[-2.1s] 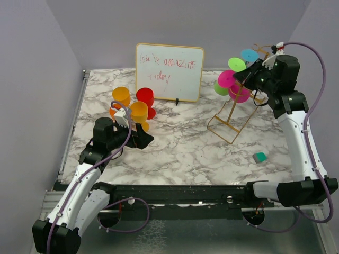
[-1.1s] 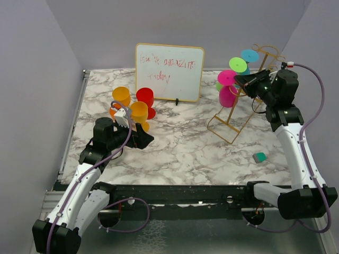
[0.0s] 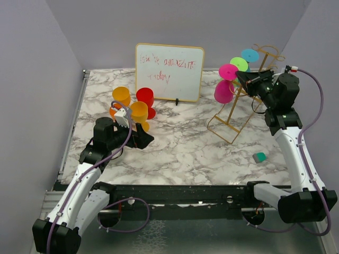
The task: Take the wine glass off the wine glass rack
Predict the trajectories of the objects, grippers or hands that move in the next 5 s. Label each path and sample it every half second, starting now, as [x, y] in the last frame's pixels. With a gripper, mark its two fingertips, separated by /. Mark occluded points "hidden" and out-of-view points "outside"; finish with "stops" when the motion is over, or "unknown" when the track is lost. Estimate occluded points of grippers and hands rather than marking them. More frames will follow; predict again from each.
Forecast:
magenta wine glass: [225, 86] [223, 86] [222, 84] [218, 83] [211, 84] [201, 89] [190, 109] [179, 135] [178, 133] [178, 130] [178, 128]
robot's left gripper: [139, 133]/[153, 137] [139, 133]/[153, 137] [139, 133]/[153, 137] [139, 133]/[153, 137] [139, 133]/[153, 137] [138, 132]/[152, 136] [142, 116]/[154, 122] [157, 124]/[162, 130] [176, 142]/[177, 145] [177, 144]/[177, 144] [178, 145]/[178, 145]
robot's right gripper: [238, 72]/[238, 73] [235, 73]/[235, 73] [234, 71]/[234, 71] [231, 69]/[231, 69] [221, 71]/[221, 71] [209, 78]/[209, 78] [192, 108]/[192, 108] [182, 131]/[182, 131] [182, 131]/[182, 131] [184, 135]/[185, 134] [184, 144]/[184, 142]

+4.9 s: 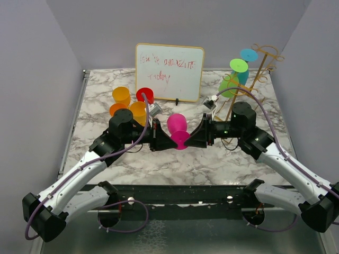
magenta wine glass: [178, 128] [178, 129] [183, 131] [176, 144] [171, 150] [172, 149] [171, 152] [169, 151] [166, 142] [162, 127] [161, 114]
robot's left gripper: [178, 144]/[178, 144] [179, 145]/[179, 145] [165, 133]/[175, 144] [146, 124]/[163, 130] [152, 125]/[168, 134] [167, 137]/[175, 148] [173, 144]/[174, 147] [174, 148]/[174, 149] [167, 139]/[167, 139] [166, 123]/[166, 123] [167, 114]/[167, 114]
robot's right gripper: [184, 144]/[185, 141] [183, 146]/[183, 146] [185, 150]/[185, 149] [181, 167]/[181, 167] [179, 168]/[179, 168] [182, 167]/[182, 167] [182, 168]/[182, 167] [183, 168]/[183, 165] [185, 170]/[185, 162] [190, 149]/[202, 137] [198, 144]/[212, 137]

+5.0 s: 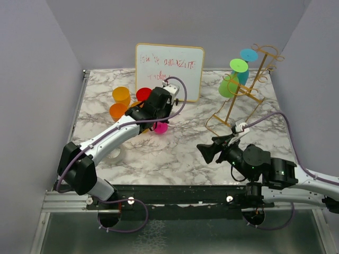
robot's left gripper: [167, 114]/[167, 114] [167, 114]/[167, 114] [163, 113]/[169, 117] [160, 106]/[172, 112] [153, 100]/[171, 107] [130, 112]/[151, 117] [126, 128]/[146, 132] [127, 133]/[146, 137] [131, 133]/[150, 138] stops
robot's right gripper: [198, 144]/[212, 137] [201, 141]/[214, 135] [201, 138]/[216, 132] [193, 136]/[211, 128] [194, 121]/[214, 114] [203, 81]/[226, 77] [234, 57]/[253, 62] [236, 63]/[250, 70] [237, 61]/[249, 69] [242, 59]/[251, 67] [243, 61]/[251, 67]

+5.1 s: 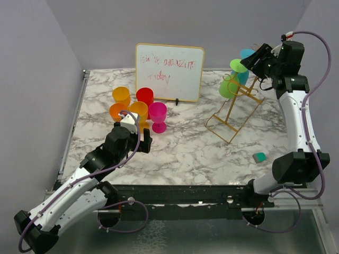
green wine glass: [231, 81] [230, 81] [229, 81] [240, 80] [238, 79] [238, 77] [236, 75] [236, 74] [234, 73] [229, 71] [219, 71]
robot's right gripper: [242, 62]/[249, 67] [241, 64]/[246, 67] [242, 66]/[244, 68] [245, 64]/[246, 64] [243, 64]/[243, 64] [246, 61]/[246, 61] [244, 61]/[244, 61] [246, 58]/[246, 58] [242, 57]/[242, 57] [237, 55]/[237, 55] [227, 58]/[227, 58]

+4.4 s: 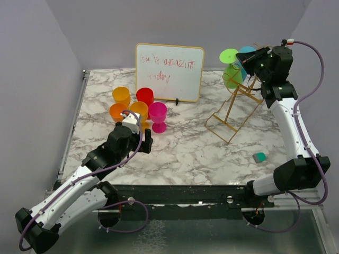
green wine glass: [231, 71] [221, 71] [210, 70] [199, 87] [190, 126] [186, 129] [183, 131] [181, 133] [181, 133] [186, 134] [186, 139]
robot's left gripper: [133, 134]/[152, 139] [134, 135]/[152, 140] [134, 135]/[152, 140] [133, 134]/[152, 139] [150, 116]/[164, 124] [174, 131]/[181, 136] [182, 141]/[182, 141] [182, 142]/[182, 142] [181, 141]/[182, 141] [165, 133]/[177, 141] [158, 128]/[172, 137]
robot's right gripper: [239, 55]/[239, 55] [230, 57]/[230, 57] [218, 56]/[218, 56] [206, 79]/[206, 79] [194, 118]/[194, 118] [190, 131]/[190, 131] [189, 133]/[189, 133] [191, 144]/[191, 142] [189, 147]/[189, 147] [192, 152]/[192, 152] [198, 160]/[198, 160]

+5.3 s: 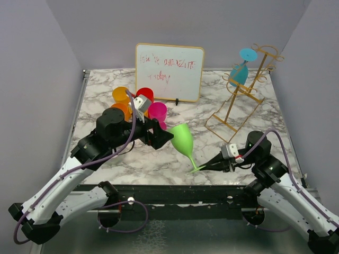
green wine glass: [185, 144] [185, 152] [184, 158] [183, 160] [182, 159] [177, 153] [169, 145] [152, 138] [140, 134] [135, 136] [134, 137]
robot's left gripper: [159, 124]/[173, 135] [172, 132]/[181, 144] [179, 145]/[181, 155] [180, 153]/[180, 155] [179, 156]/[179, 156] [179, 154]/[179, 154] [171, 144]/[171, 144] [155, 140]/[155, 140] [145, 136]/[145, 136] [140, 135]/[143, 136] [130, 133]/[146, 135]
robot's right gripper: [200, 168]/[200, 168] [201, 175]/[201, 175] [201, 178]/[201, 177] [200, 176]/[200, 176] [199, 174]/[198, 172] [201, 178]/[198, 168] [202, 169]/[202, 153] [205, 140]/[216, 130] [207, 128]/[221, 121] [204, 115]/[220, 109] [202, 104]/[220, 98]

